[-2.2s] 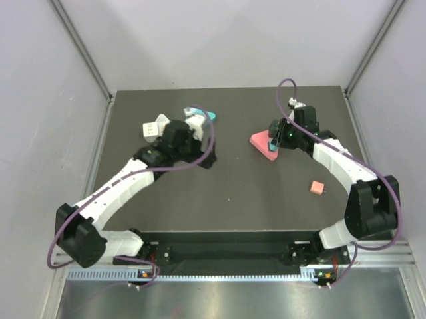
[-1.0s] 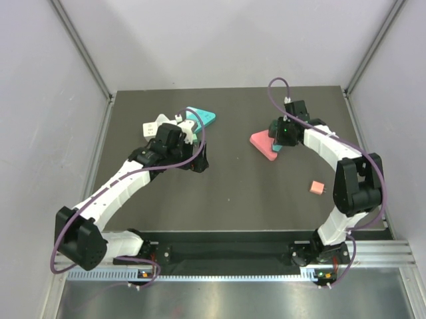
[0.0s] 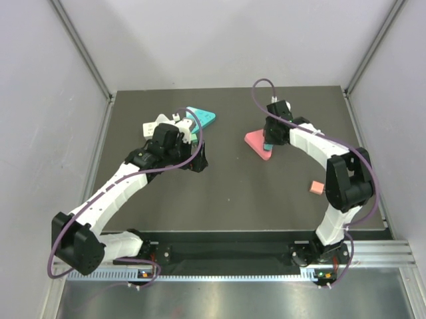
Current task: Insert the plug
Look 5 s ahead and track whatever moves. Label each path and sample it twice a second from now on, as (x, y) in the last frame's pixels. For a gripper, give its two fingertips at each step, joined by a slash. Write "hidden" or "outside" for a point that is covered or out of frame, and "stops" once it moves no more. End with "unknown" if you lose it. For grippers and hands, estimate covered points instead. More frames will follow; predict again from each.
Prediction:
pink triangular power strip: (260, 142) (254, 140) (260, 139) (278, 142) (283, 143) stops
blue plug: (268, 145) (260, 144) (266, 142) hidden (292, 145) (292, 145) (292, 145) (292, 145) hidden hidden hidden
dark green cube adapter: (272, 128) hidden hidden hidden (294, 128) (294, 128) (294, 128) hidden hidden (294, 128) (294, 128)
light green plug: (192, 138) (192, 138) (192, 138) (192, 138) hidden hidden hidden (238, 160) (239, 168) (239, 173) (241, 173)
robot's left gripper: (187, 159)/(207, 164) (187, 158)/(207, 164) (185, 158)/(205, 163) (182, 158)/(203, 160) (188, 149)/(205, 149) (186, 144)/(200, 144) (192, 146)/(201, 146) (228, 161)/(235, 167) (232, 167)/(238, 175) (231, 171)/(237, 180) (226, 168)/(236, 181)
robot's right gripper: (267, 143)/(272, 143) (255, 142)/(260, 142) (252, 139)/(257, 139) (285, 146)/(293, 147) (281, 147)/(304, 148) (274, 140)/(296, 139) (269, 144)/(290, 144) (246, 150)/(257, 152) (236, 163)/(242, 164) (236, 169)/(241, 169) (239, 172)/(241, 172)

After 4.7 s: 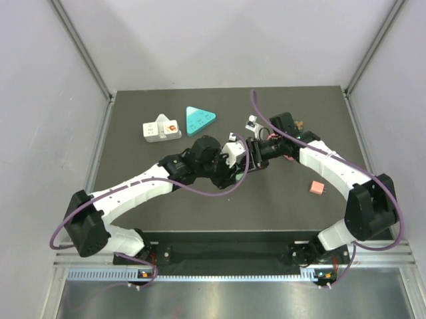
light green plug: (240, 175) (247, 167) (260, 153) (262, 149) (262, 148) (261, 152) (252, 159) (242, 161) (244, 158) (242, 158) (239, 158)
teal triangular power strip: (198, 120) (198, 120) (198, 120) (198, 120) (201, 126) (210, 144) (221, 163) (221, 163) (223, 164) stops
robot's left gripper: (230, 173)/(236, 181) (224, 161)/(237, 176) (216, 125)/(231, 130) (176, 109)/(191, 103) (190, 113)/(201, 108) (202, 140)/(212, 134) (199, 141)/(211, 132) (193, 161)/(193, 161) (222, 183)/(222, 183) (184, 155)/(200, 150) (180, 163)/(201, 163)
robot's right gripper: (235, 173)/(239, 173) (247, 166)/(249, 166) (262, 154)/(265, 155) (264, 150)/(267, 150) (262, 150)/(265, 151) (267, 151)/(270, 151) (251, 161)/(254, 162) (242, 161)/(245, 162) (246, 160)/(250, 161) (242, 156)/(246, 157) (238, 157)/(242, 159)

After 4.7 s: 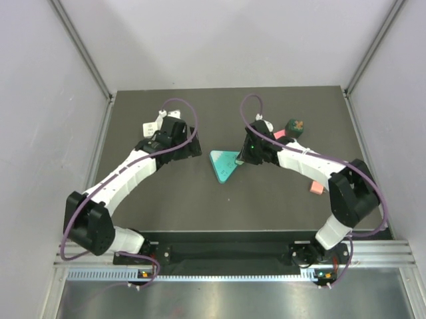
light green plug: (240, 159) (238, 157) (237, 154) (237, 154) (235, 151) (231, 146) (227, 143) (223, 141) stops
teal triangular power strip: (225, 164) (225, 164) (225, 164) (224, 164) (223, 162) (222, 159) (219, 156) stops
robot's left gripper: (177, 155)/(199, 151) (180, 164)/(202, 164) (179, 161)/(200, 161) (177, 160)/(199, 160) (174, 158)/(197, 158) (172, 157)/(194, 156) (171, 157)/(194, 156) (170, 157)/(193, 156) (170, 158)/(193, 157) (175, 156)/(196, 156) (179, 157)/(199, 158)
robot's right gripper: (240, 158)/(244, 159) (238, 155)/(241, 157) (239, 153)/(242, 154) (239, 153)/(242, 154) (235, 150)/(239, 151) (230, 144)/(234, 145) (224, 143)/(228, 144) (219, 145)/(232, 146) (243, 130)/(264, 133) (303, 177)/(325, 187) (308, 183)/(323, 189)

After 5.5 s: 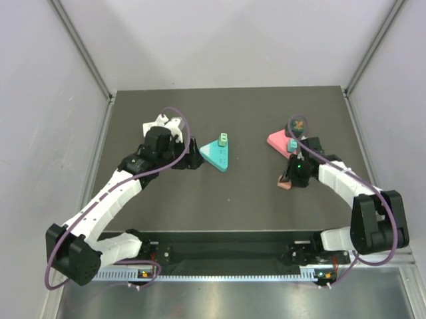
salmon orange plug: (285, 183) (247, 166) hidden hidden (234, 156) (230, 158) (229, 164) (236, 163) (238, 163) (237, 166) (235, 173)
robot's left gripper: (186, 159)/(204, 160) (205, 164)/(218, 165) (225, 171)/(239, 175) (229, 164)/(242, 167) (231, 164)/(237, 165) (228, 166)/(234, 167) (226, 172)/(232, 174) (236, 172)/(241, 172) (239, 171)/(244, 171) (235, 171)/(245, 171) (232, 171)/(242, 171)
robot's right gripper: (283, 181)/(291, 184) (246, 166)/(252, 169) (239, 161)/(244, 165) (234, 159)/(238, 163) (233, 159)/(237, 162) (229, 160)/(238, 167) (239, 164)/(255, 156) (239, 174)/(251, 153) (233, 174)/(240, 158) (235, 173)/(237, 167) (234, 175)/(236, 170)

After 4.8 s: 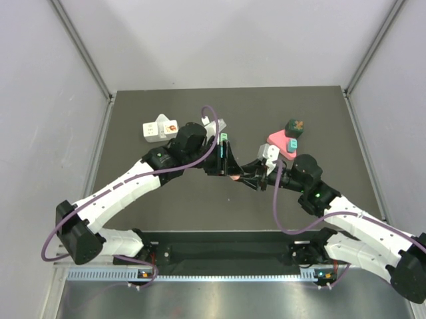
salmon orange plug: (235, 173) (234, 173) (225, 169) hidden hidden hidden (221, 158) (220, 157) hidden hidden (222, 151)
robot's left gripper: (234, 172)/(243, 172) (234, 172)/(238, 172) (225, 168)/(231, 169) (217, 160)/(223, 162) (223, 155)/(230, 156) (221, 155)/(227, 156) (218, 155)/(224, 157) (217, 155)/(223, 156) (217, 155)/(223, 157) (217, 154)/(224, 155) (217, 152)/(224, 153)
robot's right gripper: (234, 175)/(236, 169) (235, 177)/(237, 171) (235, 185)/(247, 164) (264, 161)/(287, 159) (293, 153)/(314, 160) (287, 156)/(307, 162) stops

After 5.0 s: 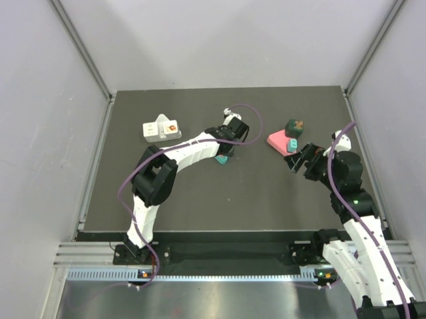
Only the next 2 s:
robot's left gripper: (217, 152)/(224, 153) (217, 152)/(223, 153) (210, 160)/(225, 166) (207, 151)/(226, 156) (189, 152)/(209, 159)
robot's right gripper: (286, 157)/(306, 163) (287, 157)/(306, 163) (287, 158)/(306, 163) (286, 162)/(307, 166) (293, 156)/(315, 157)

